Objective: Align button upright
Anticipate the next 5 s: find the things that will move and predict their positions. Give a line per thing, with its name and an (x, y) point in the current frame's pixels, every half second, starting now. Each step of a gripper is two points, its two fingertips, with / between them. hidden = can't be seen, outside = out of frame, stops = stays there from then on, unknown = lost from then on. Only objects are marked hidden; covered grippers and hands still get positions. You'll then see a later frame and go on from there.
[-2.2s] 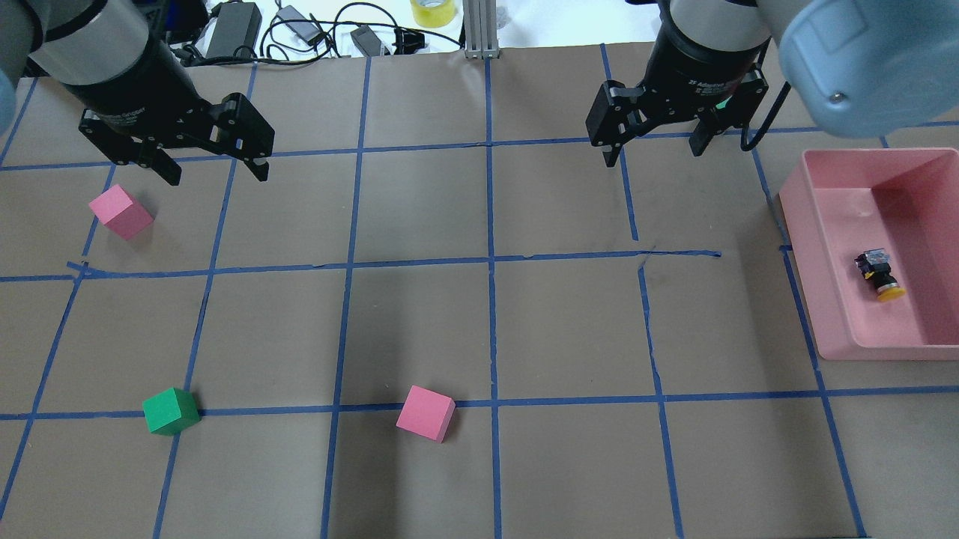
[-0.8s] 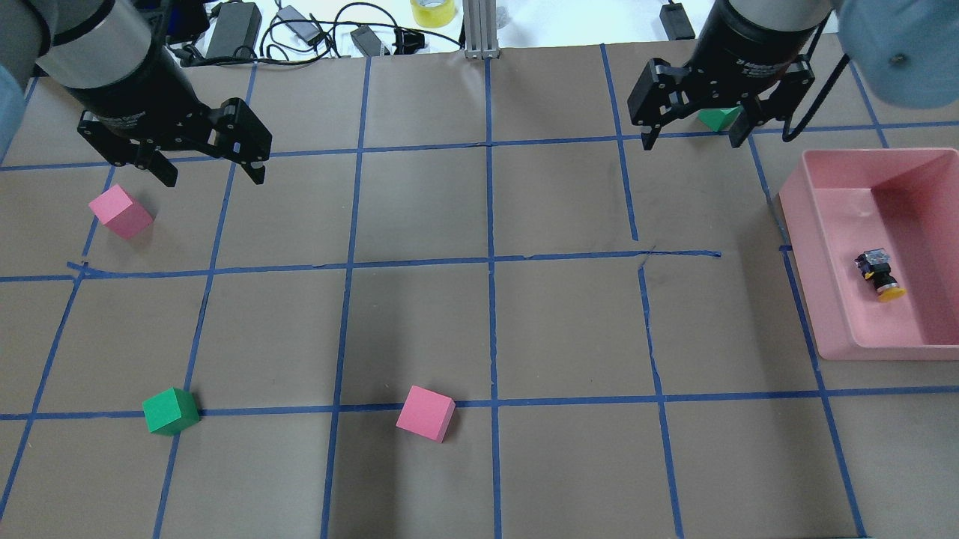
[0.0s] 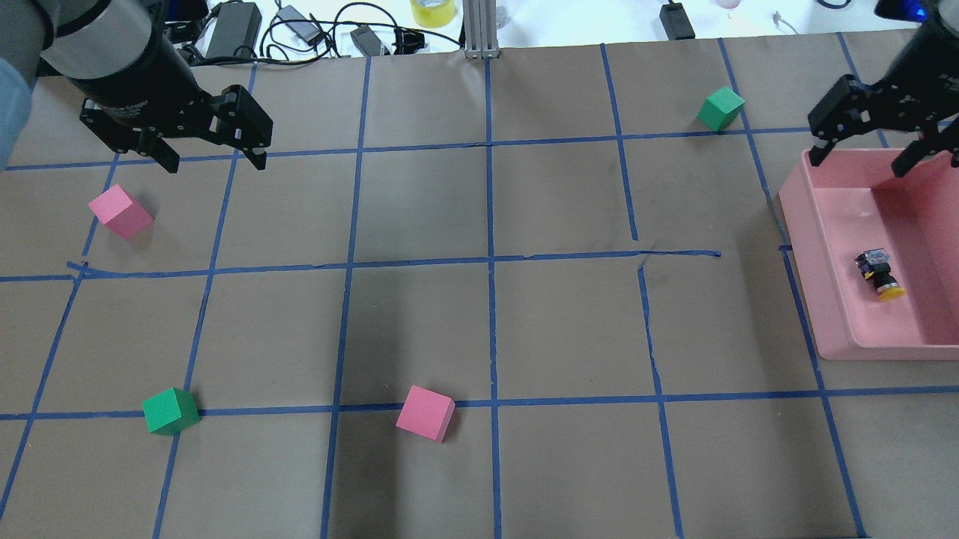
robot's left gripper: (179, 167)/(259, 163) (196, 197)/(272, 194) (200, 207)/(275, 203) (201, 207)/(276, 203) (204, 206)/(279, 202) (207, 203)/(282, 198) (211, 207)/(285, 204) (207, 205)/(282, 204) (204, 204)/(279, 202) (200, 215)/(276, 214) (199, 217)/(275, 216)
robot's right gripper: (840, 176)/(913, 188) (883, 216)/(951, 224) (883, 237)/(948, 242) (880, 245)/(943, 248) (880, 244)/(943, 246) (869, 241)/(926, 235) (855, 239)/(906, 227) (852, 243)/(902, 230) (847, 253)/(897, 241) (850, 258)/(902, 247) (851, 270)/(903, 259)

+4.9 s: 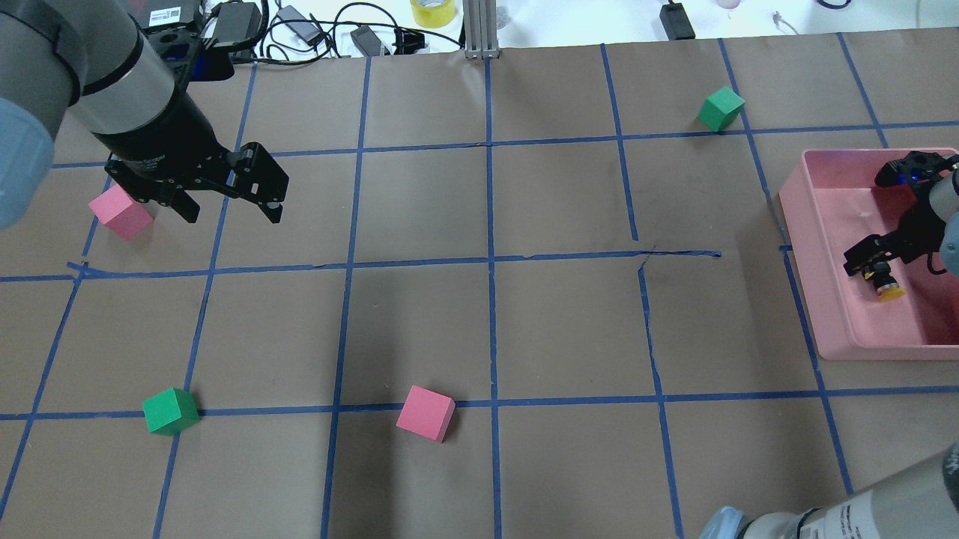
black push button with yellow cap: (880, 275) (880, 275) (880, 275) (880, 275) (880, 275) (880, 275) (879, 275) (878, 274) (878, 271) (904, 233) (894, 196)
robot's right gripper: (852, 269)/(904, 258) (851, 274)/(903, 263) (858, 279)/(911, 267) (853, 270)/(905, 260) (841, 265)/(893, 257) (841, 266)/(892, 258) (844, 267)/(893, 259) (856, 266)/(878, 263) (861, 261)/(884, 257) (890, 218)/(916, 215) (880, 179)/(908, 175)

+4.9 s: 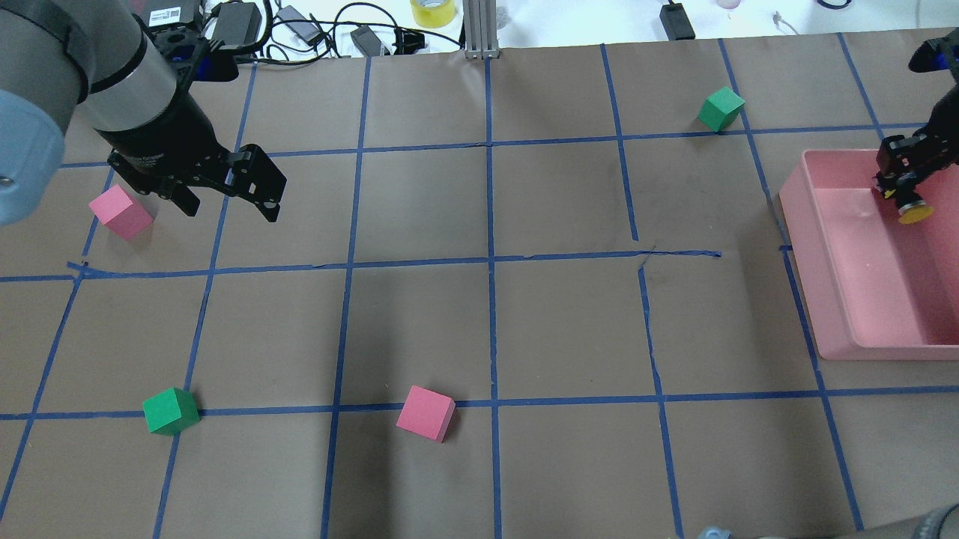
black push button with yellow cap: (904, 198) (811, 184) (633, 205) (524, 245) (494, 262) (482, 266) (478, 258) (478, 265) (481, 274) stops
robot's left gripper: (198, 210)/(272, 214) (193, 183)/(267, 185) (202, 197)/(275, 196) (197, 197)/(270, 196) (206, 200)/(278, 198) (206, 201)/(277, 198) (213, 203)/(283, 201) (216, 210)/(285, 207) (214, 206)/(283, 204) (221, 210)/(289, 207) (225, 223)/(292, 219)
robot's right gripper: (884, 182)/(913, 178) (780, 166)/(809, 163) (617, 188)/(644, 189) (515, 227)/(540, 227) (473, 254)/(496, 254) (474, 248)/(497, 249) (469, 243)/(491, 244) (470, 250)/(492, 251) (468, 259)/(493, 261) (456, 257)/(497, 258) (475, 221)/(532, 221)

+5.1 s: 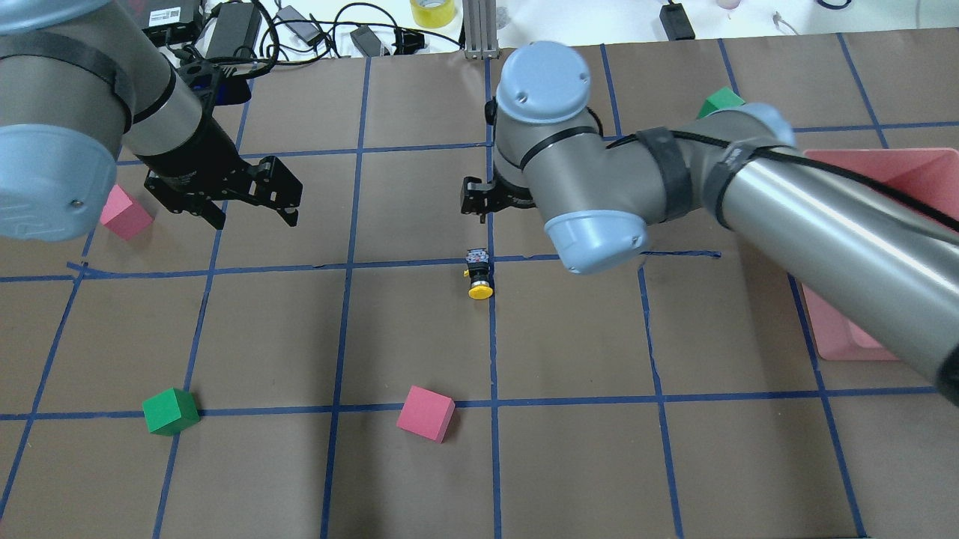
black push button with yellow cap: (479, 275) (479, 275) (479, 275) (479, 275) (479, 275) (479, 275) (479, 275) (479, 275) (479, 273) (477, 262) (481, 243)
robot's left gripper: (225, 223)/(292, 219) (248, 217)/(313, 214) (344, 227)/(405, 224) (396, 258)/(453, 255) (425, 275)/(479, 273) (435, 280)/(487, 279) (440, 278)/(491, 277) (444, 274)/(494, 273) (457, 273)/(489, 273) (463, 264)/(485, 262) (468, 240)/(489, 233)
robot's right gripper: (488, 215)/(548, 215) (581, 194)/(656, 195) (627, 148)/(712, 150) (634, 138)/(717, 133) (641, 128)/(724, 118) (641, 130)/(725, 120) (642, 133)/(725, 123) stops

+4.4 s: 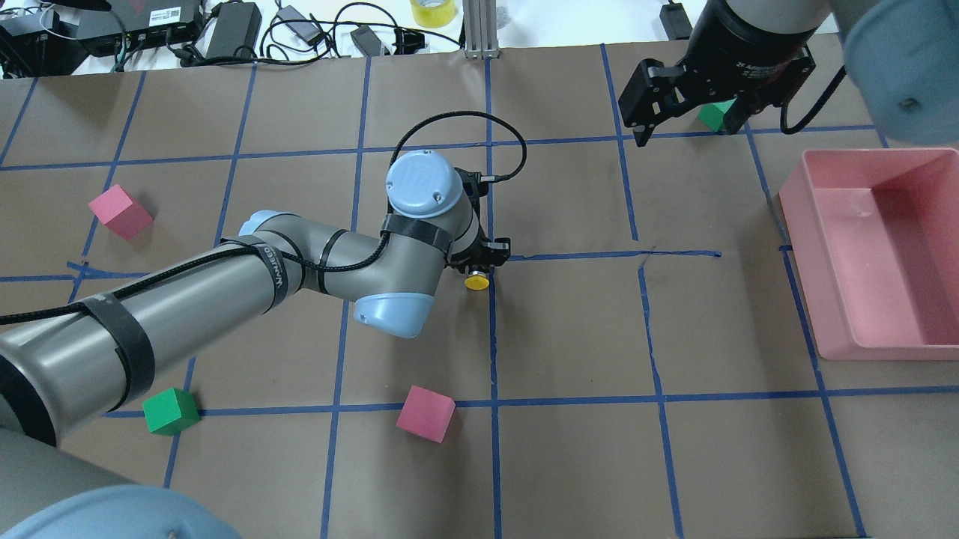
black push button with yellow cap: (477, 266) (480, 247) (484, 227) (488, 207) (485, 226) (483, 243) (483, 257) (483, 268) (484, 279) stops
robot's left gripper: (463, 265)/(485, 264) (466, 244)/(488, 238) (467, 228)/(482, 211) (479, 217)/(485, 195) (478, 240)/(482, 217) (481, 252)/(483, 229) (483, 275)/(485, 253) (484, 287)/(487, 265) (483, 291)/(486, 270) (477, 296)/(483, 257) (446, 277)/(455, 232)

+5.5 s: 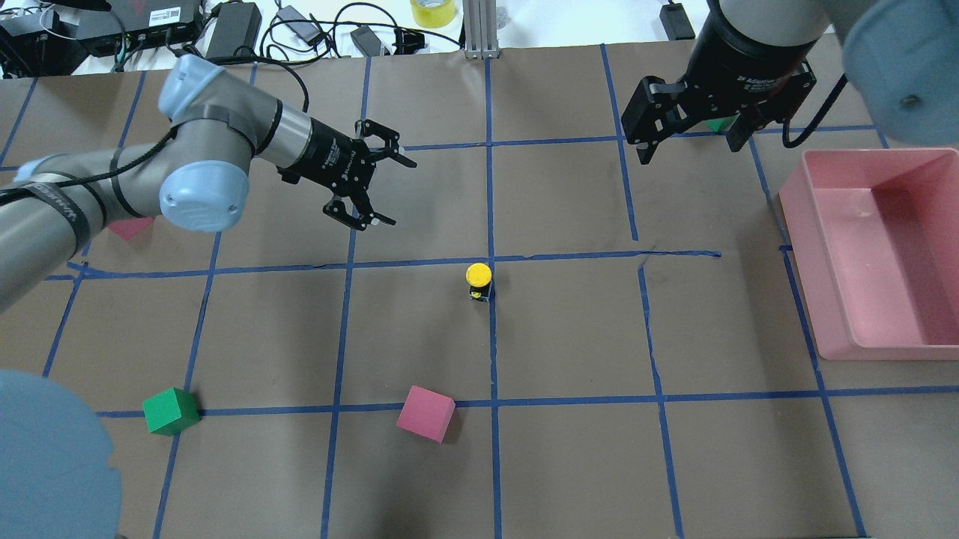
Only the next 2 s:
robot's left gripper: (395, 222)/(413, 170) (304, 185)/(342, 138) (194, 169)/(257, 145) (126, 164)/(204, 156) (132, 166)/(214, 157)
robot's right gripper: (644, 156)/(727, 146) (644, 156)/(727, 146) (643, 153)/(726, 143) (641, 139)/(722, 129) (638, 128)/(719, 117)

